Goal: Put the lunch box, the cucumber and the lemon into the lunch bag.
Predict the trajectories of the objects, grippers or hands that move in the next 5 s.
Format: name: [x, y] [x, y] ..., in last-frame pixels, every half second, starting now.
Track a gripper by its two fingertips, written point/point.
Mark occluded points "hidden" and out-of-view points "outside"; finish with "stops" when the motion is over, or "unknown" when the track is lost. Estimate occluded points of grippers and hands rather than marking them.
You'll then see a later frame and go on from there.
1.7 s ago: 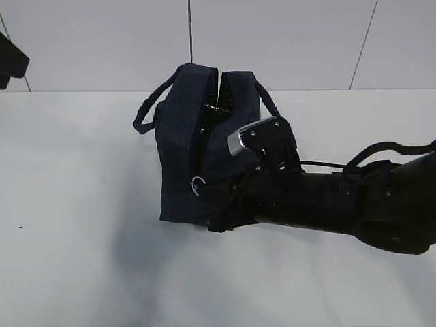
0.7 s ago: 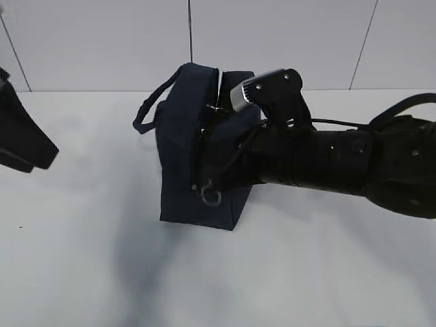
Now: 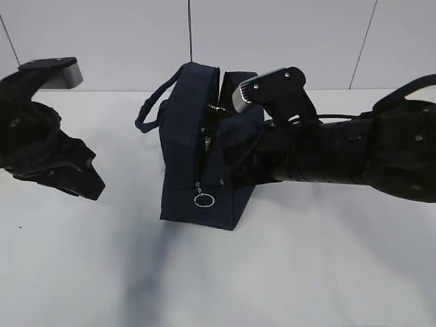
robot's left gripper: [87, 188]/[101, 191] [96, 185]/[110, 188] stops
robot's right gripper: [228, 157]/[230, 156] [212, 177]/[238, 166] [205, 193]/[229, 176] [206, 239]/[227, 214] [209, 223]/[231, 203] [203, 219]/[225, 201] [196, 224]/[218, 205] [190, 219]/[212, 201] [182, 230]/[203, 210] [182, 222]/[203, 205] [183, 214]/[205, 200]

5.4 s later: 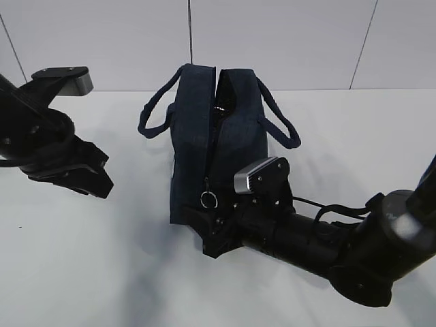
navy blue lunch bag: [217, 144] [216, 144] [215, 144] [214, 144] [215, 142] [217, 140] [218, 136] [219, 133] [218, 129] stops
robot's left gripper: [96, 186]/[110, 189] [96, 186]/[110, 189] [98, 186]/[112, 188] [108, 180]/[122, 181] [122, 192]/[136, 195] [128, 197]/[140, 201] [132, 187]/[144, 192] [143, 173]/[156, 179] [167, 186]/[183, 196] [182, 183]/[190, 187] [187, 181]/[187, 181]
robot's right gripper: [185, 211]/[207, 197] [185, 212]/[206, 198] [192, 206]/[204, 199] [200, 203]/[200, 203] [204, 192]/[204, 192] [210, 184]/[210, 184] [214, 172]/[214, 172] [216, 152]/[216, 152] [213, 144]/[213, 144] [213, 144]/[213, 144] [215, 139]/[215, 139]

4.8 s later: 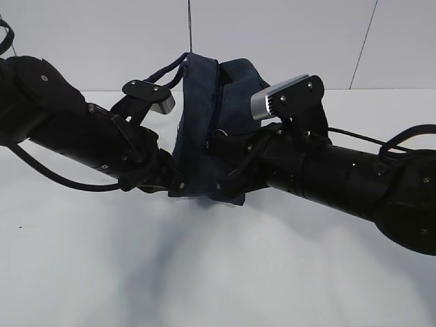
navy blue lunch bag: [219, 128] [215, 123] [214, 117] [214, 114] [214, 115] [216, 117] [216, 118] [216, 118] [216, 119] stops
robot's left gripper: [186, 183]/[186, 183] [187, 176]/[187, 176] [178, 181]/[178, 181] [164, 153]/[186, 164] [175, 147]/[199, 156] [194, 156]/[195, 157] stops
robot's right gripper: [213, 143]/[213, 143] [213, 126]/[213, 126] [210, 109]/[210, 109] [210, 106]/[210, 106] [210, 106]/[210, 106] [210, 106]/[210, 106] [212, 100]/[212, 100] [213, 86]/[213, 86] [212, 70]/[212, 70] [224, 56]/[224, 56] [234, 44]/[234, 44]

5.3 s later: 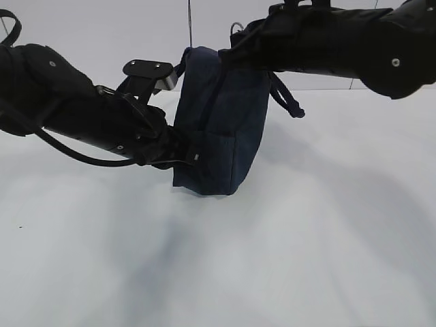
navy blue lunch bag: [221, 119] [218, 114] [220, 116] [223, 119] [226, 122] [227, 125] [226, 126] [225, 127] [225, 127] [224, 129] [225, 132]
robot's left gripper: [196, 158]/[197, 159] [196, 155]/[197, 155] [197, 153]/[197, 154] [195, 152]/[196, 152] [190, 149]/[214, 156] [186, 117]/[215, 121] [212, 112]/[218, 112] [214, 116]/[214, 116] [214, 117]/[215, 117] [212, 123]/[212, 123] [213, 127]/[214, 127]
robot's right gripper: [238, 44]/[238, 44] [229, 47]/[229, 47] [226, 49]/[226, 49] [242, 34]/[242, 34] [244, 43]/[244, 43] [241, 44]/[241, 44] [239, 46]/[239, 46] [238, 47]/[238, 47] [234, 29]/[234, 29] [236, 30]/[236, 30] [237, 35]/[237, 35]

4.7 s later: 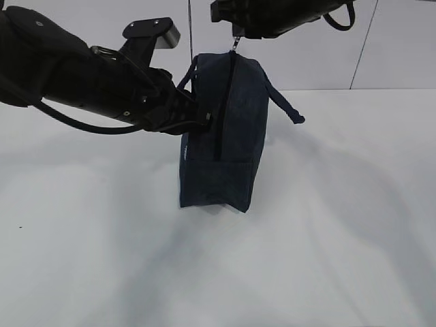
navy blue lunch bag: [224, 130] [225, 133] [226, 137] [226, 143] [223, 147] [220, 150] [217, 153] [213, 157] [205, 166] [196, 176] [193, 178]
robot's left gripper: [212, 124]/[212, 124] [214, 129]/[214, 129] [216, 137]/[216, 137] [218, 149]/[218, 149] [186, 153]/[199, 154] [166, 101]/[185, 90] [182, 101]/[201, 91] [201, 119]/[202, 119] [188, 137]/[188, 137] [176, 142]/[176, 142] [174, 144]/[174, 144]
robot's right gripper: [240, 29]/[240, 29] [233, 33]/[233, 33] [240, 39]/[240, 39] [240, 52]/[240, 52] [235, 57]/[235, 57] [231, 59]/[231, 59] [230, 59]/[230, 59] [230, 60]/[230, 60] [229, 69]/[229, 69] [233, 94]/[233, 94] [236, 109]/[236, 109]

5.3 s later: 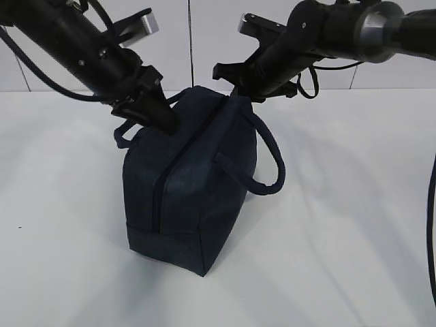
navy blue lunch bag: [193, 178] [191, 175] [188, 173] [185, 175] stops
robot's left gripper: [171, 131]/[179, 130] [186, 116]/[198, 114] [191, 115]/[191, 115] [187, 117]/[187, 117] [186, 118]/[186, 118] [184, 119]/[185, 119] [168, 123]/[181, 122] [115, 96]/[139, 98] [70, 53]/[96, 55] outside/[20, 57] outside
robot's right gripper: [234, 100]/[234, 100] [233, 96]/[233, 96] [234, 98]/[234, 98] [239, 108]/[239, 108] [238, 108]/[238, 108] [239, 108]/[241, 108] [237, 89]/[262, 90] [253, 44]/[282, 43] [285, 6]/[320, 7] [356, 6]/[397, 6] outside

